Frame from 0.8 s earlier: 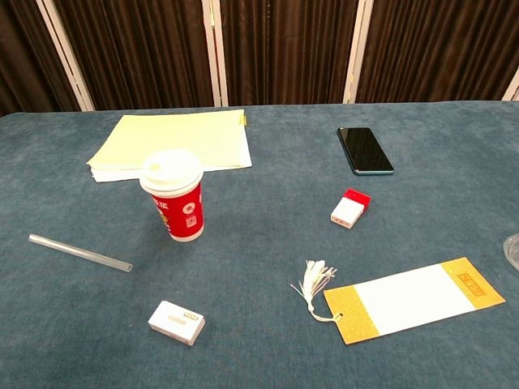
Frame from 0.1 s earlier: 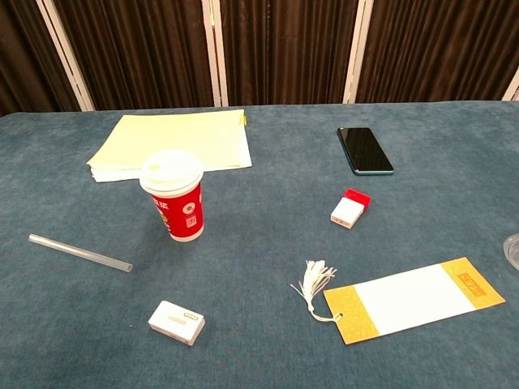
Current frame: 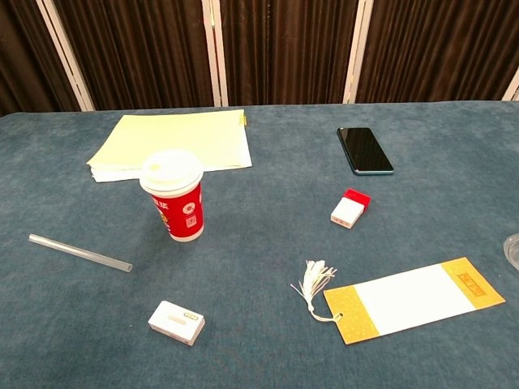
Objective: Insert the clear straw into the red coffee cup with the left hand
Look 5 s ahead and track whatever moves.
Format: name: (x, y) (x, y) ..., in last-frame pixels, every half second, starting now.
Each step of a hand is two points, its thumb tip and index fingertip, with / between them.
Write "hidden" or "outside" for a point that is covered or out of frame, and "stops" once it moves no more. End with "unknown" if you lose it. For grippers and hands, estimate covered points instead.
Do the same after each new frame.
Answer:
clear straw: (81, 253) (81, 253) (81, 253) (81, 253) (81, 253) (81, 253) (80, 252) (79, 230) (97, 164) (137, 89) (165, 78)
left hand: outside outside outside outside (71, 256)/(85, 239) (77, 264)/(91, 247) (83, 262)/(92, 252) (87, 240)/(95, 233) (101, 171)/(108, 161) (135, 94)/(139, 81) (163, 81)/(164, 68)

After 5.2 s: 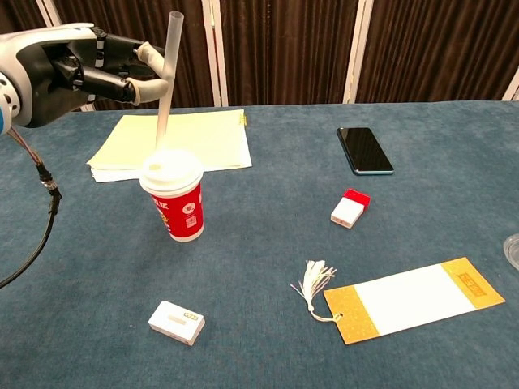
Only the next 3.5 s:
clear straw: (168, 84) (166, 95) (160, 100) (159, 104) (157, 135) (153, 144) (152, 150) (157, 173)
left hand: (166, 86)/(165, 73) (164, 97)/(165, 84) (159, 101)/(160, 89) (157, 105)/(160, 94) (150, 110)/(162, 80) (142, 106)/(152, 69) (131, 91)/(136, 39) (106, 96)/(117, 32)

